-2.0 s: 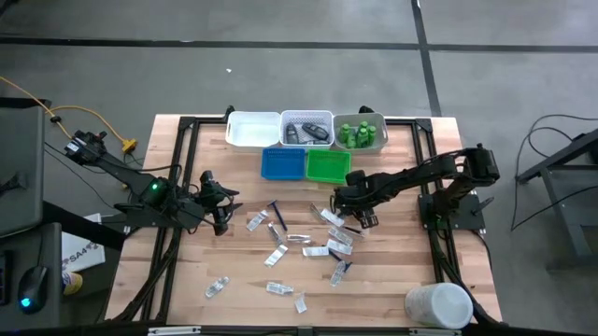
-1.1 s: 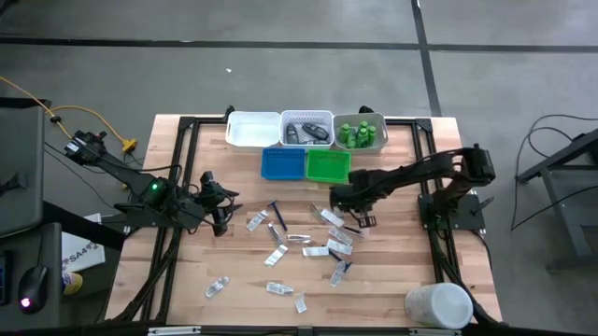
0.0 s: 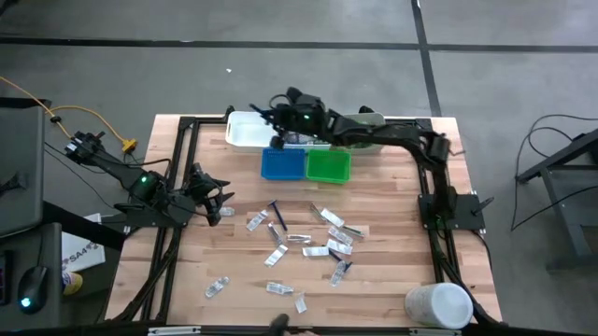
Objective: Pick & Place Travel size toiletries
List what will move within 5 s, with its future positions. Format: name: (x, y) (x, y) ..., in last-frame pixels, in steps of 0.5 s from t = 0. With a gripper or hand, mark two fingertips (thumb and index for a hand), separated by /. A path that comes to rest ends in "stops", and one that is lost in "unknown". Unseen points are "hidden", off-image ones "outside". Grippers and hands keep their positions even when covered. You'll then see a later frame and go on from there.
dark blue razor: (263, 113) (252, 115) (260, 124) (254, 133) stops
hand on the right: outside (273, 320)/(277, 312) (275, 316)/(279, 307) (288, 333)/(292, 325) outside outside outside outside outside outside outside
robot's left gripper: (230, 182)/(235, 192) (230, 182)/(234, 192) (230, 182)/(234, 192) (230, 183)/(234, 192) (230, 186)/(234, 195) (231, 188)/(235, 197) (241, 190)/(244, 200) (262, 199)/(262, 209) (276, 204)/(270, 217) (279, 200)/(271, 211) (275, 204)/(271, 210)
robot's right gripper: (263, 116)/(264, 115) (255, 118)/(256, 116) (256, 118)/(258, 113) (266, 130)/(269, 122) (281, 156)/(282, 150) (301, 175)/(302, 173) (329, 196)/(332, 186) (336, 219)/(338, 208) (345, 227)/(347, 216) (349, 237)/(351, 226) (349, 239)/(350, 228)

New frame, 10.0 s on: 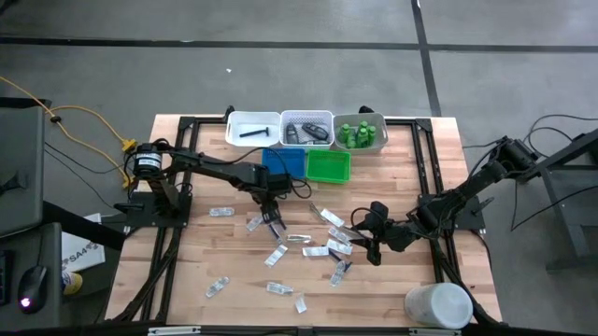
dark blue razor: (277, 216) (274, 217) (273, 218) (273, 217) (273, 217) (273, 217) (275, 216) hidden hidden hidden (260, 128)
hand on the left: outside outside outside outside outside outside outside outside outside (214, 312)/(208, 300) (207, 324)/(202, 310)
robot's left gripper: (269, 199)/(272, 207) (267, 203)/(269, 209) (265, 201)/(263, 208) (269, 202)/(266, 209) (273, 210)/(269, 216) (273, 213)/(268, 219) (270, 216)/(269, 217) (266, 181)/(266, 182) (256, 132)/(256, 132) (255, 122)/(255, 126) (253, 114)/(257, 125)
robot's right gripper: (350, 240)/(351, 230) (350, 240)/(352, 230) (350, 240)/(352, 230) (351, 240)/(353, 230) (352, 244)/(354, 233) (352, 246)/(354, 235) (352, 246)/(354, 235) (352, 245)/(354, 234) (352, 245)/(353, 234) (351, 244)/(353, 234) (354, 251)/(356, 242)

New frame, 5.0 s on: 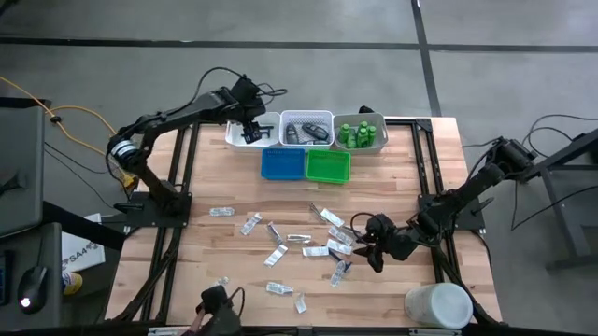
dark blue razor: (338, 259) (338, 259) (338, 259) (338, 259) (338, 259) (333, 259) (332, 257) (336, 249) (336, 247) (331, 241) (322, 223)
robot's left gripper: (253, 114)/(257, 125) (265, 129)/(267, 140) (266, 142)/(268, 153) (265, 143)/(266, 154) (265, 143)/(266, 154) (264, 143)/(266, 154) (263, 144)/(264, 155) (263, 144)/(264, 155) (262, 143)/(264, 154) (259, 153)/(260, 163) (276, 178)/(275, 187)
robot's right gripper: (354, 251)/(356, 242) (355, 255)/(360, 249) (347, 265)/(353, 260) (346, 267)/(352, 264) (347, 266)/(352, 264) (348, 265)/(350, 264) (348, 264)/(348, 263) (347, 263)/(347, 263) (345, 263)/(345, 263) (342, 256)/(342, 256) (333, 241)/(333, 241)

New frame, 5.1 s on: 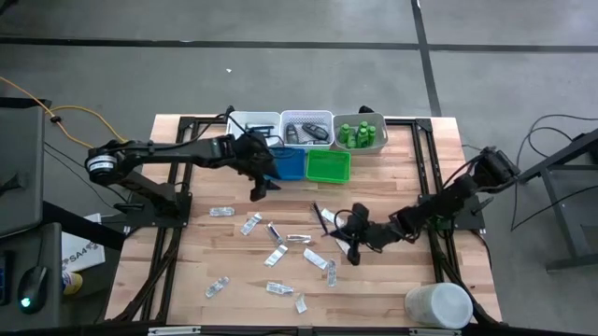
dark blue razor: (320, 219) (316, 196) (314, 192) (313, 188) (313, 188) hidden hidden hidden hidden (249, 139) (249, 139)
robot's left gripper: (282, 179)/(281, 189) (309, 183)/(307, 197) (317, 177)/(315, 192) (319, 177)/(318, 184) (318, 180)/(318, 182) (301, 145)/(302, 146) (273, 114)/(275, 115) (260, 119)/(261, 121) (255, 118)/(258, 121) (246, 110)/(255, 118) (253, 131)/(259, 139)
robot's right gripper: (331, 235)/(331, 235) (324, 212)/(324, 212) (322, 207)/(322, 207) (321, 202)/(321, 202) (320, 202)/(322, 198) (321, 212)/(329, 195) (322, 212)/(329, 194) (322, 211)/(330, 194) (322, 211)/(330, 194) (323, 210)/(331, 195) (329, 221)/(335, 206)

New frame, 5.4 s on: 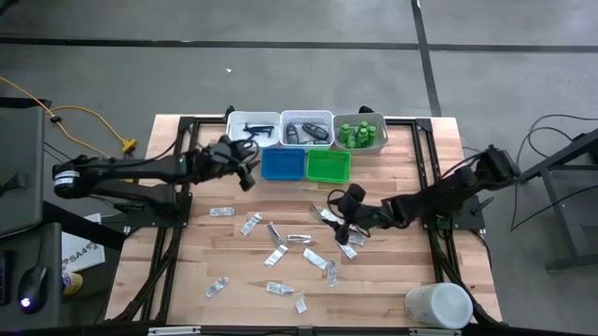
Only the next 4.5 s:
silver nail clipper: (318, 213) (318, 213) (318, 213) (318, 214) hidden hidden hidden (330, 174) stops
robot's left gripper: (255, 152)/(260, 160) (254, 170)/(259, 179) (254, 177)/(258, 186) stops
robot's right gripper: (322, 218)/(328, 202) (312, 217)/(319, 203) (316, 213)/(320, 204) (315, 211)/(316, 210) (309, 196)/(310, 195) (322, 173)/(322, 172) (326, 170)/(329, 165) (332, 182)/(336, 176) (355, 221)/(358, 215) (358, 235)/(360, 228)

